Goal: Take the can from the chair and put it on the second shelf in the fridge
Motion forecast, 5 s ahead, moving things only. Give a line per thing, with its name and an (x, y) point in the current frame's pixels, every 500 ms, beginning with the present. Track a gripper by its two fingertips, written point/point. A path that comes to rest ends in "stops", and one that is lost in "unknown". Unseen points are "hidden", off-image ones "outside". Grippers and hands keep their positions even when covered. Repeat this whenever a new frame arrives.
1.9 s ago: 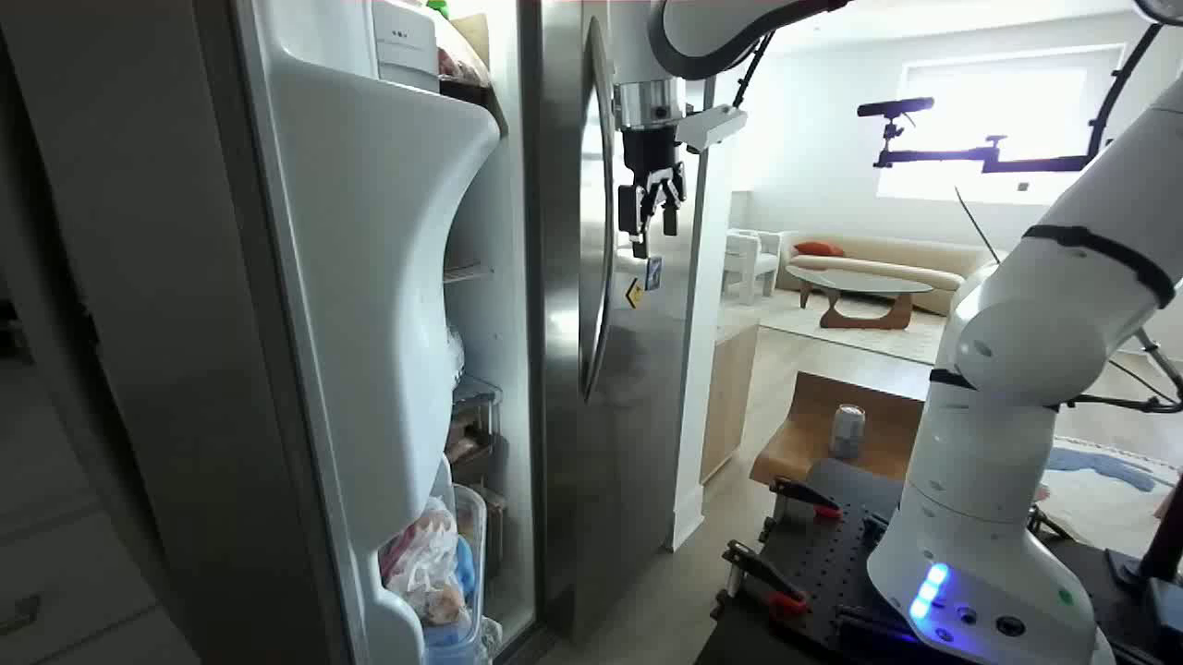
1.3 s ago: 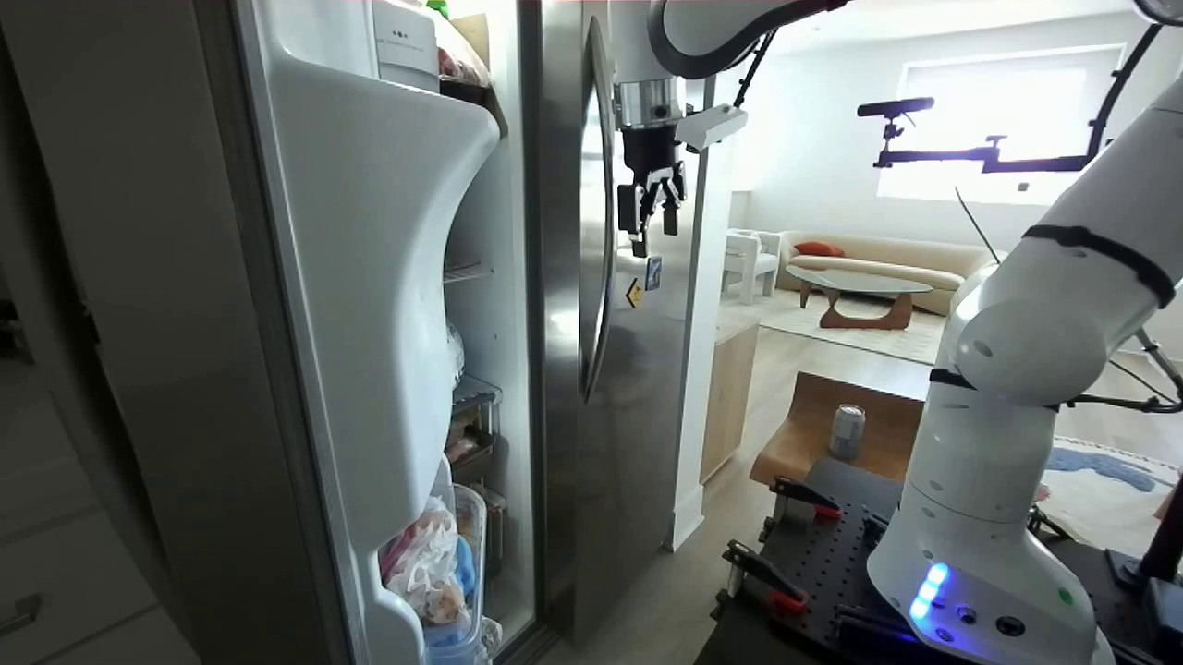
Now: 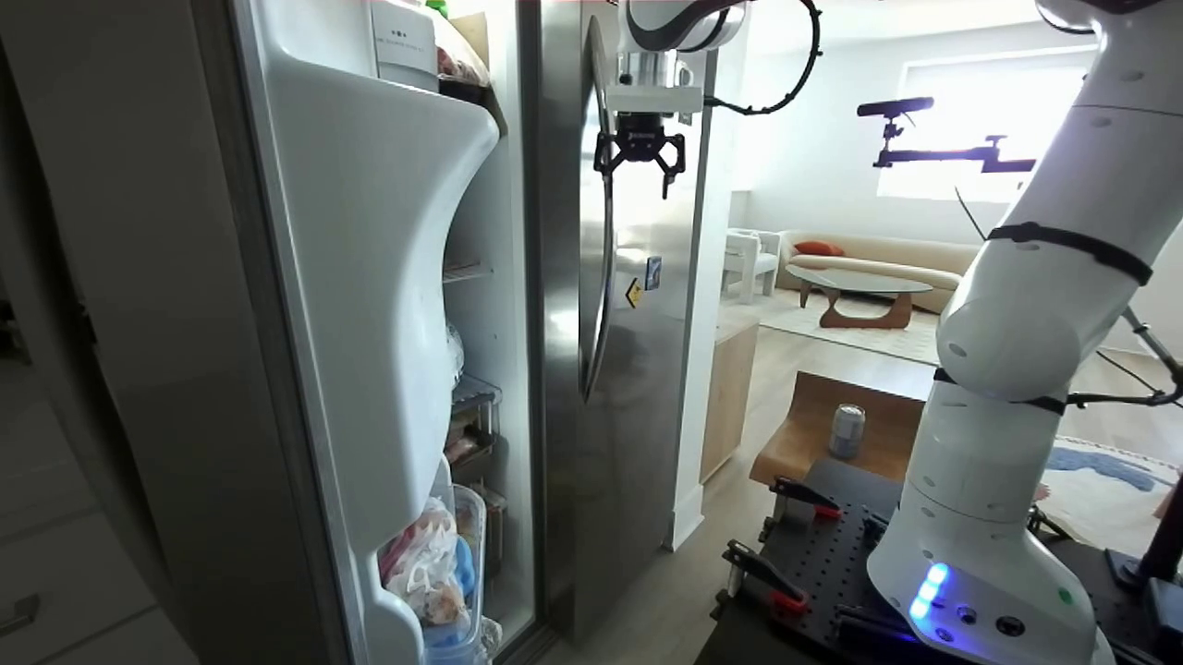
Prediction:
gripper: (660, 199)/(610, 198) (666, 199)/(618, 193) (666, 200)/(619, 194) (688, 201)/(639, 200) (719, 192)/(668, 193) (731, 195)/(683, 193) (733, 215)/(693, 210) (759, 232)/(722, 229) (798, 250)/(761, 250) (826, 280)/(788, 278) (854, 306)/(814, 302)

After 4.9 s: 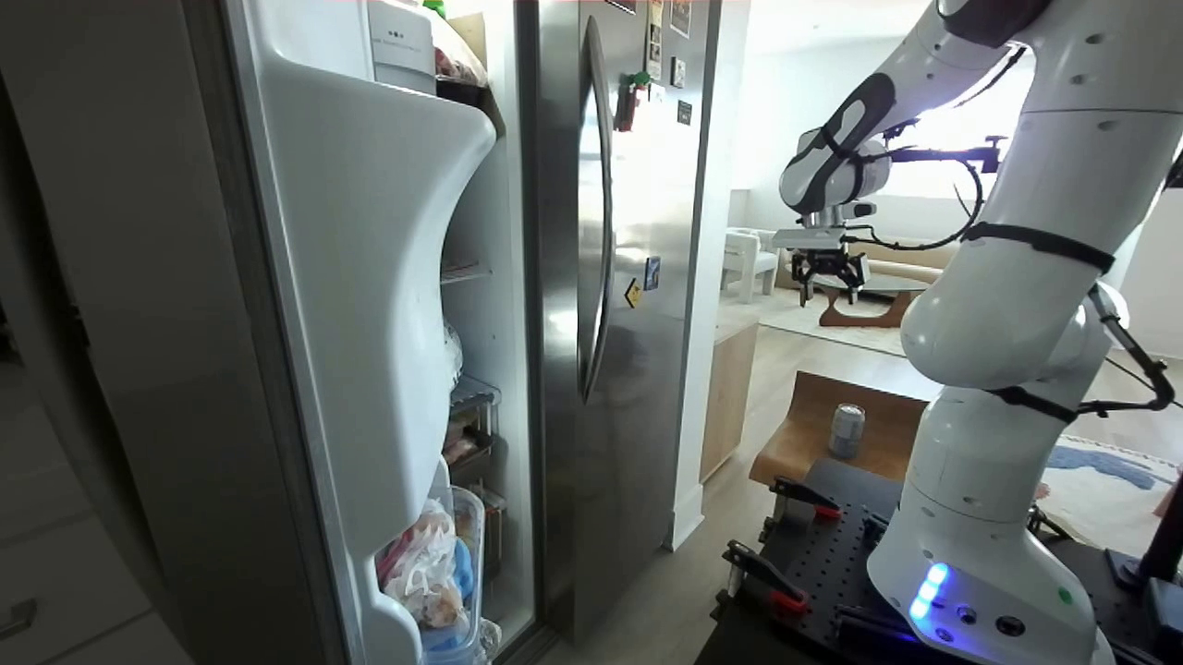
gripper: (850, 303)/(810, 299) (864, 313)/(823, 309) (855, 318)/(815, 314) (852, 331)/(814, 330) (875, 339)/(835, 341) (883, 358)/(843, 357) (881, 377)/(841, 373) (887, 392)/(847, 388) (885, 404)/(846, 397) (881, 409)/(841, 401) (869, 410)/(831, 401)

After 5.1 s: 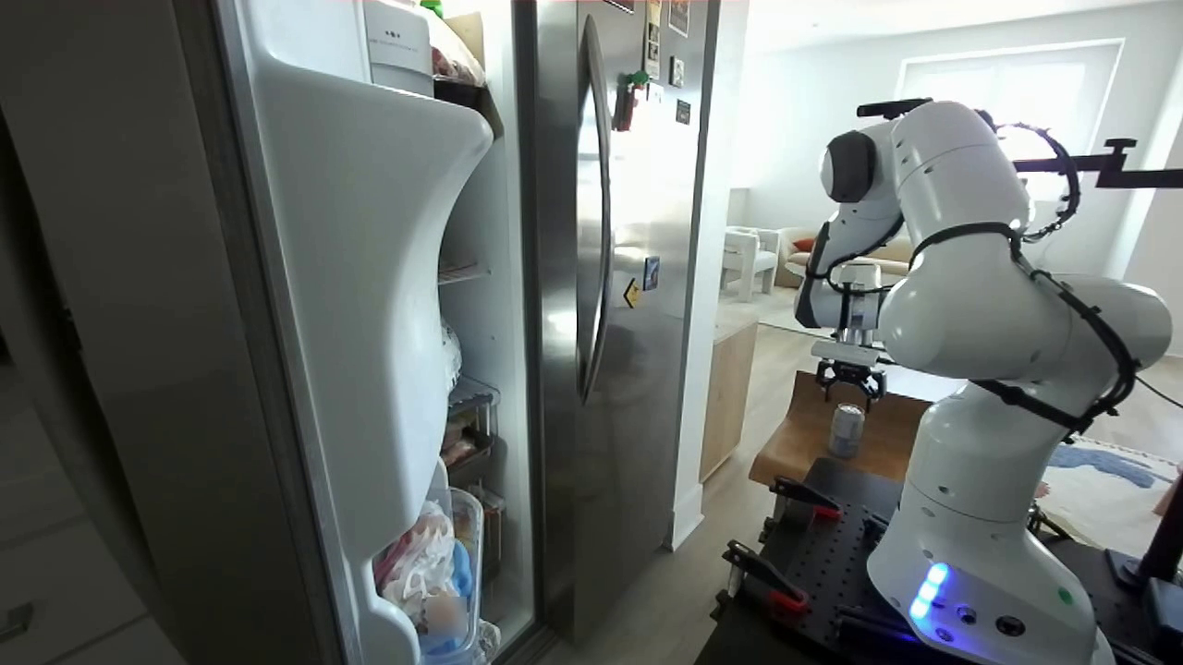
silver and blue can: (847, 432) (847, 432) (847, 432) (847, 431) (844, 424) (843, 408) (845, 387) (846, 378) (847, 373) (830, 373) (768, 349)
gripper: (868, 410)/(830, 401) (866, 415)/(829, 407) (868, 422)/(835, 415) (866, 421)/(838, 415) (862, 414)/(835, 409) (860, 396)/(832, 392) (862, 376)/(834, 374) (862, 362)/(832, 363) (862, 360)/(833, 362) (855, 362)/(826, 363) (778, 335)/(752, 340)

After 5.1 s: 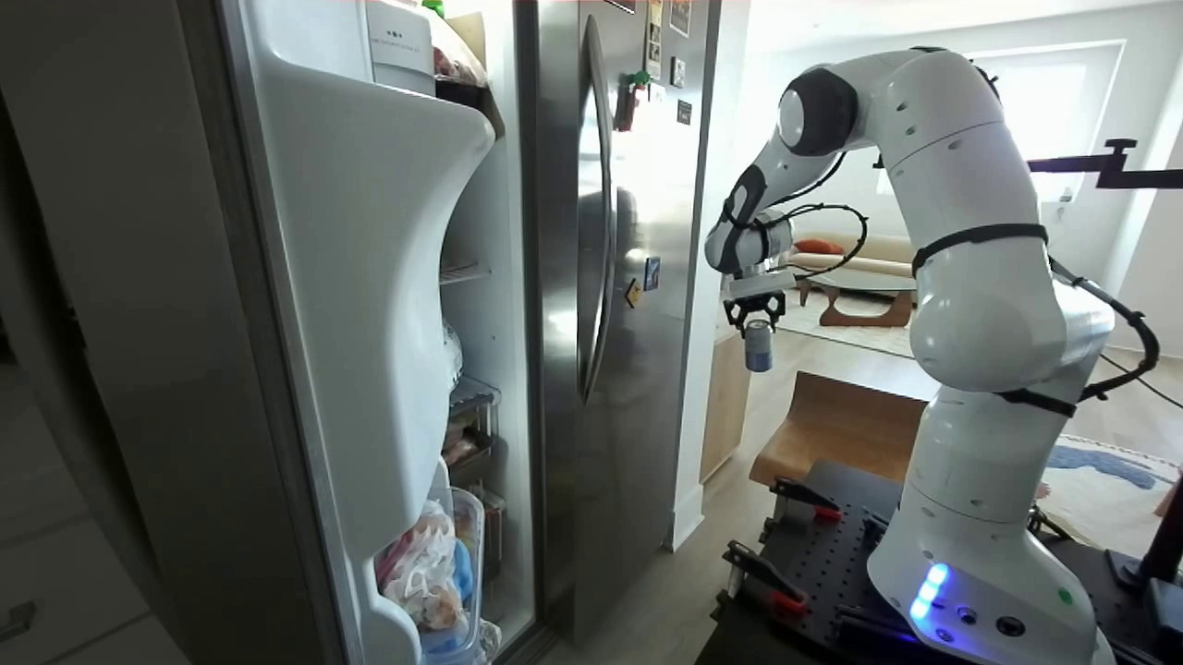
silver and blue can: (758, 345) (758, 323) (752, 298) (733, 273) (710, 258) (688, 244) (666, 229) (656, 211) (654, 205) (625, 193) (536, 122)
gripper: (771, 331)/(745, 336) (767, 307)/(743, 316) (761, 278)/(744, 289) (735, 253)/(725, 263) (712, 237)/(708, 246) (684, 223)/(685, 233) (661, 207)/(666, 218) (651, 182)/(660, 194) (652, 180)/(660, 192) (630, 172)/(641, 186) (526, 91)/(545, 112)

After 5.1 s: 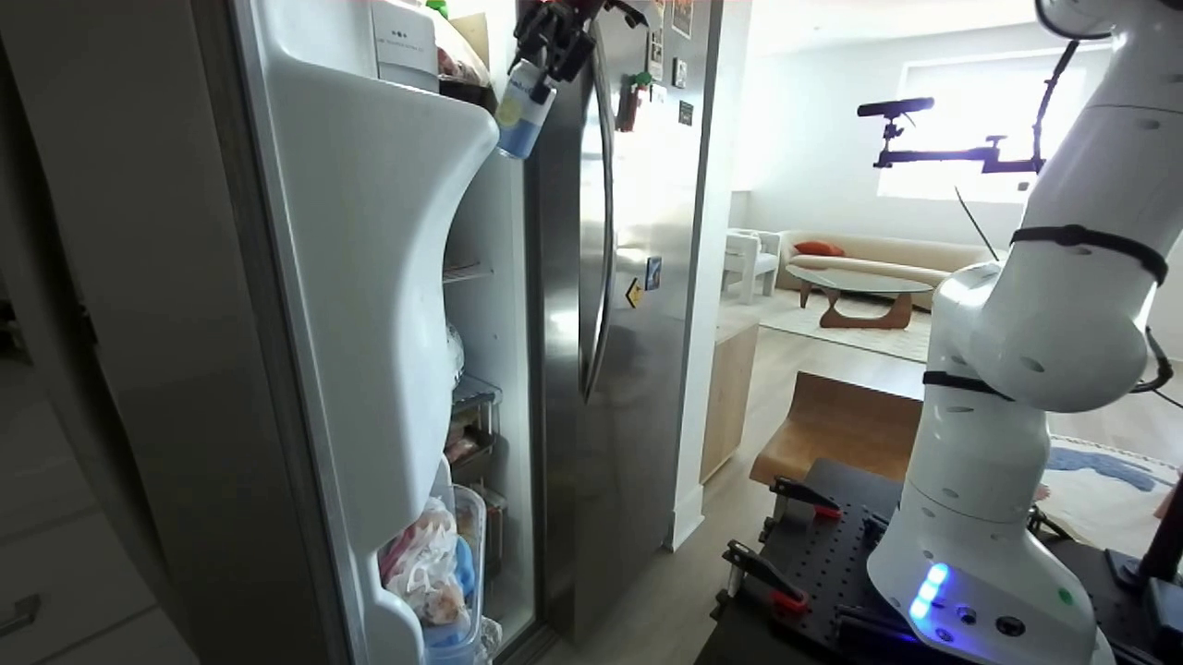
silver and blue can: (523, 111) (471, 24) (444, 3) (434, 2) (433, 4) (433, 8) (432, 23) (429, 39) (420, 62) (403, 120) (403, 122)
gripper: (514, 78)/(535, 99) outside outside outside outside outside outside outside outside/(458, 7) outside/(471, 8) outside

